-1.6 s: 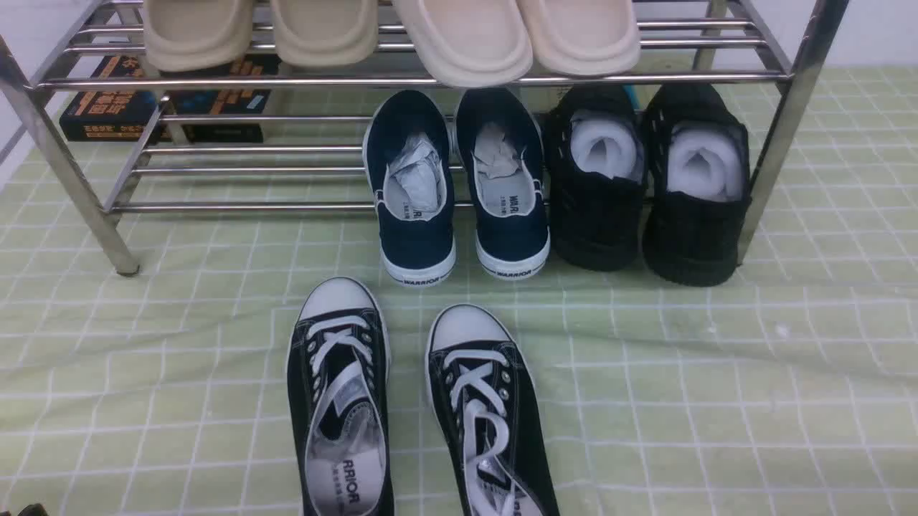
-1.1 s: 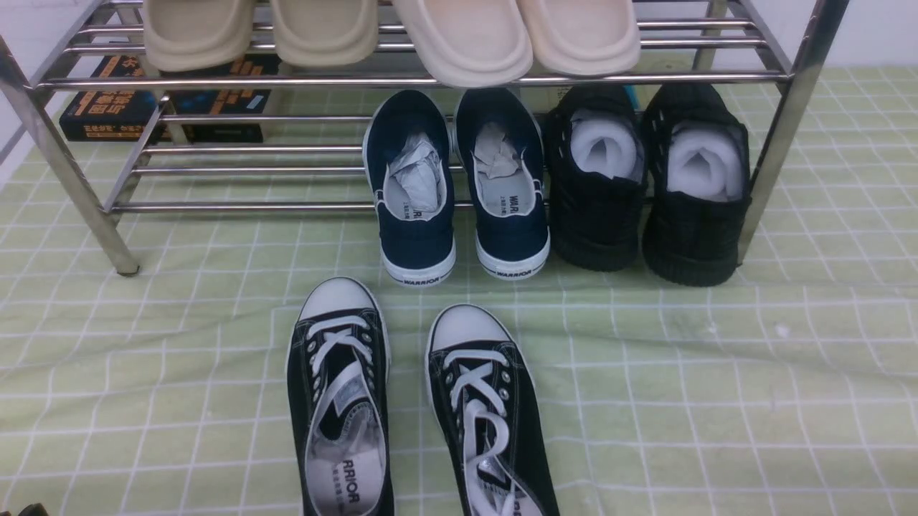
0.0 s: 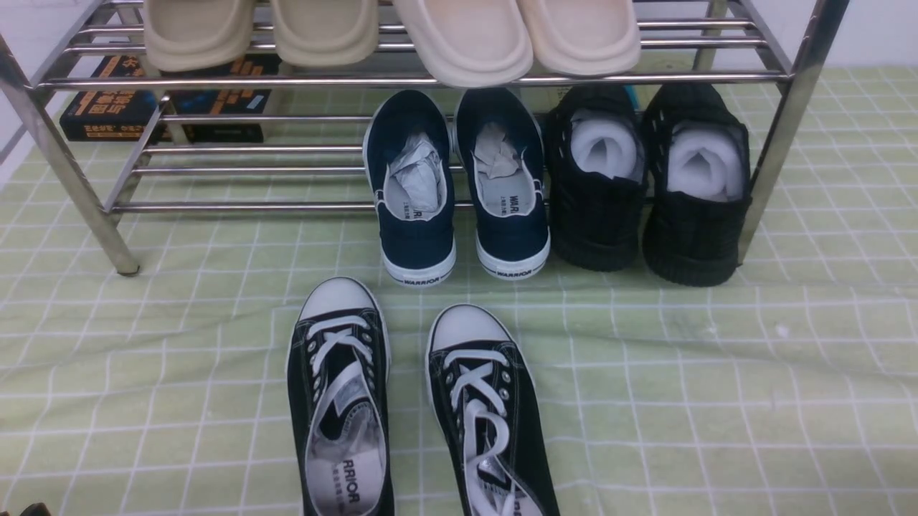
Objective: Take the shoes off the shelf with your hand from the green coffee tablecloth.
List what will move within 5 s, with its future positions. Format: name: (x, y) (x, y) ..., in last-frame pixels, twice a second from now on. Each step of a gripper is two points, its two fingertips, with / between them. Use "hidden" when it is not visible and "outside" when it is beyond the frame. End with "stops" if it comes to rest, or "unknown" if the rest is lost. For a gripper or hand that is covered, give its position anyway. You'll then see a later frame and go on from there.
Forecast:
black knit sneaker: (595, 176) (595, 176) (595, 176) (595, 176) (595, 176) (602, 176) (610, 176) (633, 193) (670, 239) (689, 294) (666, 371)
black knit sneaker: (696, 183) (696, 183) (696, 183) (696, 183) (696, 183) (701, 188) (707, 194) (705, 202) (697, 208) stops
robot's right gripper: outside outside (869, 404)/(871, 404) (639, 309)/(641, 308) (578, 180)/(607, 171) (571, 174)/(613, 167) (588, 180)/(590, 179) (626, 154)/(629, 154) (672, 171)/(675, 170) (670, 290)/(673, 288) (655, 361)/(658, 360)

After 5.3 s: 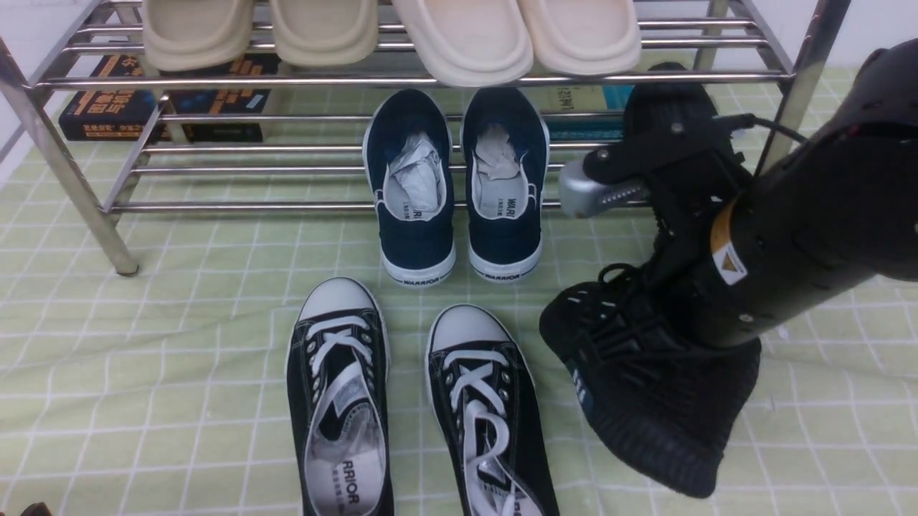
black knit sneaker: (653, 381) (628, 414) (615, 411) stops
black knit sneaker: (697, 208) (697, 208) (697, 208) (697, 208) (698, 212) (720, 258) (779, 338) (762, 390) (747, 392) stops
robot's right gripper: (639, 341)/(643, 340) (613, 436)/(619, 433) (596, 352)/(652, 323) (663, 236)/(723, 226) (646, 283)/(685, 275) (716, 279)/(718, 279) (772, 358)/(774, 357) (772, 434)/(775, 433) (706, 463)/(749, 455) (728, 371)/(765, 358) outside

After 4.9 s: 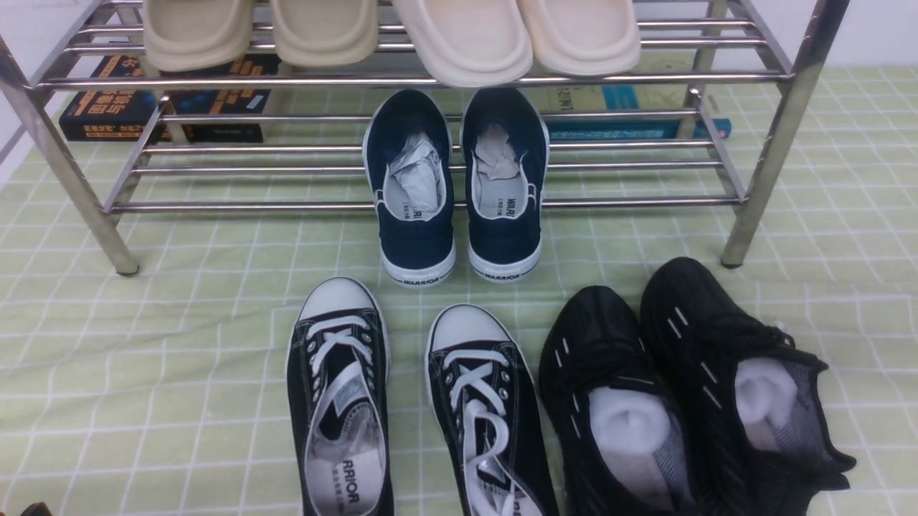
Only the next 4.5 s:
robot's right gripper: outside (910, 359)/(910, 359) (880, 414)/(881, 413) (908, 430)/(911, 429) outside outside outside stops

